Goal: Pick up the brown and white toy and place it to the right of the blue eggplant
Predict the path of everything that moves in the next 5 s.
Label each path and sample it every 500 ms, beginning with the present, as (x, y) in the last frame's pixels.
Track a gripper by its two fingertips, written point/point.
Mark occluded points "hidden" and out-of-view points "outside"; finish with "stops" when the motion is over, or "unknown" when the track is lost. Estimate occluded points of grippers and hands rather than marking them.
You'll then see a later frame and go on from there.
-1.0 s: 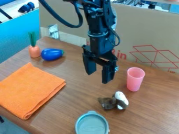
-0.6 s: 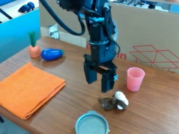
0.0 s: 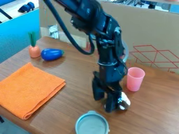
brown and white plush toy: (116, 102) (120, 104) (117, 101) (108, 85) (99, 69) (90, 62) (80, 60) (72, 58) stops
robot gripper: (98, 100)/(109, 112) (104, 102)/(116, 114) (106, 103)/(113, 109) (98, 89)/(104, 93) (91, 75)/(96, 78) (82, 67)/(87, 70) (72, 65)/(78, 67) (64, 63)/(71, 65) (61, 62)/(74, 64) (53, 55)/(70, 60) (75, 63)/(93, 68)

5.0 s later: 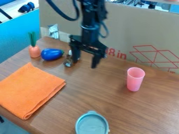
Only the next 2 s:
robot gripper: (75, 63)/(93, 68) (109, 77)/(130, 89) (105, 74)/(125, 85) (106, 75)/(126, 86) (107, 75)/(127, 87)

